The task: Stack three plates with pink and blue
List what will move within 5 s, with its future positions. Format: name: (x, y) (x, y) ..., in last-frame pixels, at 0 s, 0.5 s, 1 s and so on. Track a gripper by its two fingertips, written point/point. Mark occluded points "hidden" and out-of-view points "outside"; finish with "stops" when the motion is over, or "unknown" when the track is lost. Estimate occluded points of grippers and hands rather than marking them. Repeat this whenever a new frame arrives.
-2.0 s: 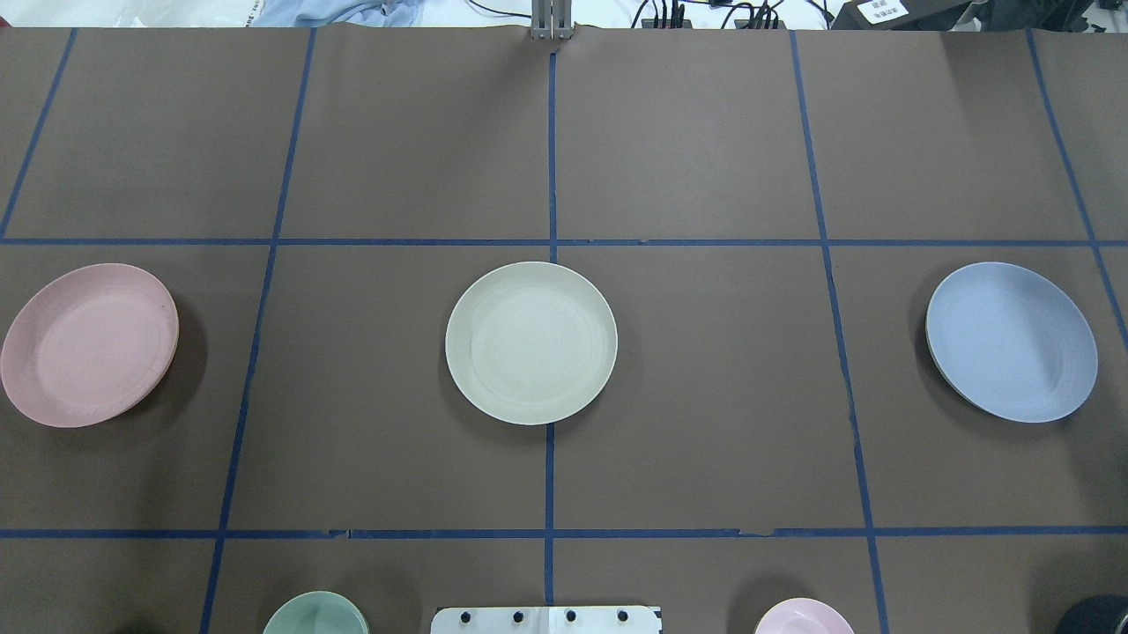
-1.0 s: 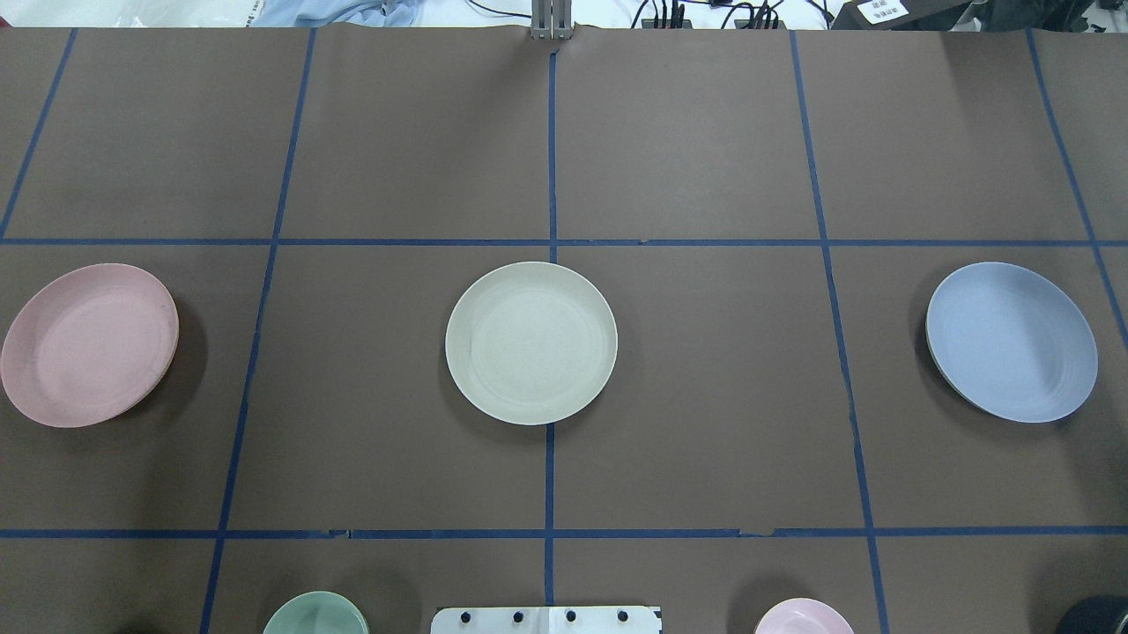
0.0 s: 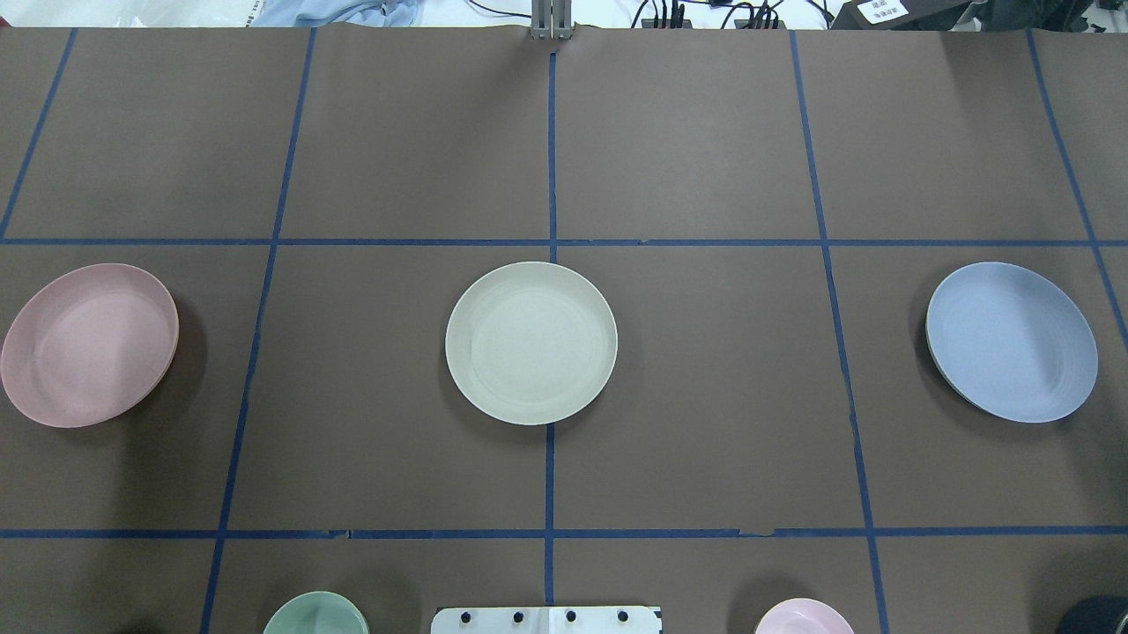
pink plate: (90, 345) (90, 346) (91, 349) (91, 352) (92, 367) (93, 347) (110, 311) (205, 256) (344, 253) (480, 264) (506, 272)
robot's left gripper: outside outside/(37, 325) (11, 337)/(45, 340) (15, 343)/(28, 345) (13, 355)/(18, 356) (3, 349)/(6, 349) (18, 308)/(21, 308) (107, 266)/(109, 265) (269, 285)/(272, 283) (393, 301)/(396, 299) (418, 305)/(421, 303)
robot's right gripper: outside outside outside outside outside outside outside outside (1088, 267)/outside (1054, 290)/(1113, 289) (1052, 313)/(1110, 312)

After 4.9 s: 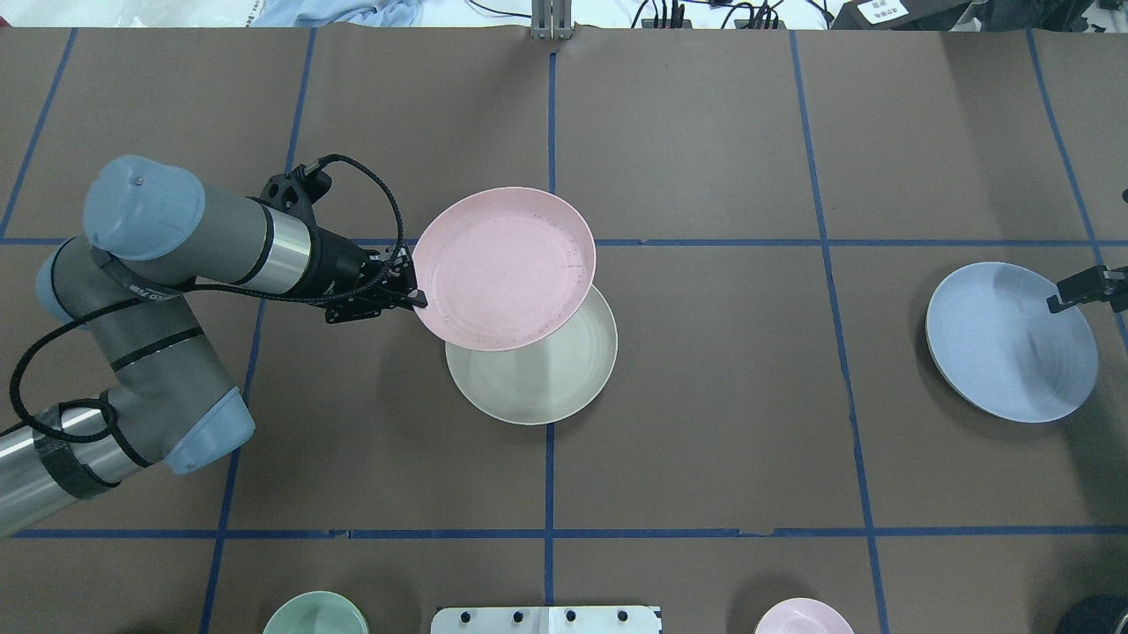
pink plate: (504, 268) (516, 288) (527, 309) (530, 330) (530, 340) (530, 340) (530, 340) (530, 340) hidden hidden hidden
blue plate: (1012, 342) (995, 336) (978, 329) (978, 306) (934, 271) (775, 237) (640, 250) (548, 314) (532, 337) stops
robot's left gripper: (415, 305)/(418, 303) (428, 319)/(432, 317) (438, 337)/(441, 335) (440, 351)/(445, 349) (396, 336)/(444, 308) (307, 279)/(364, 258) (205, 240)/(269, 233) (168, 231)/(233, 229) (152, 233)/(217, 232) (134, 234)/(199, 235) (13, 222)/(82, 239)
robot's right gripper: (1051, 309)/(1109, 308) (1051, 327)/(1106, 326) (1051, 326)/(1058, 326) (1059, 298)/(1061, 298) (1039, 261)/(1041, 261) (894, 226)/(896, 227) (710, 259)/(712, 260) (635, 327)/(637, 328) (614, 345)/(620, 347) (627, 281)/(677, 296) (795, 246)/(864, 249)

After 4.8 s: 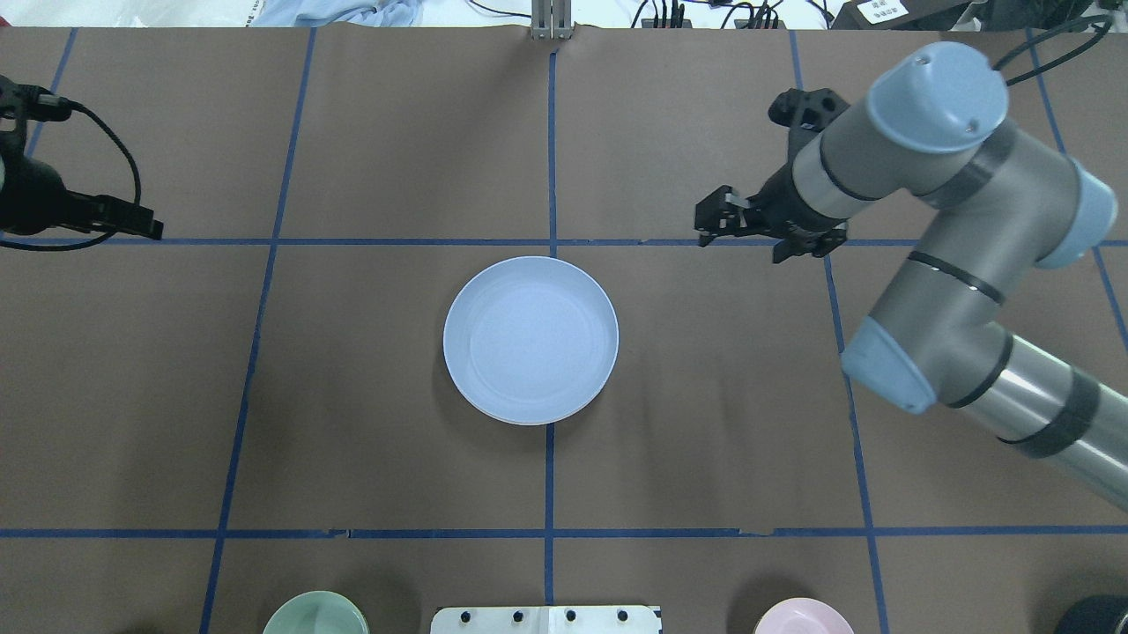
robot's left gripper: (88, 228)/(154, 235) outside outside outside outside outside outside outside outside stops
robot's right gripper: (699, 245)/(765, 260) (909, 249)/(978, 239) (1096, 259)/outside outside outside outside outside outside outside stops

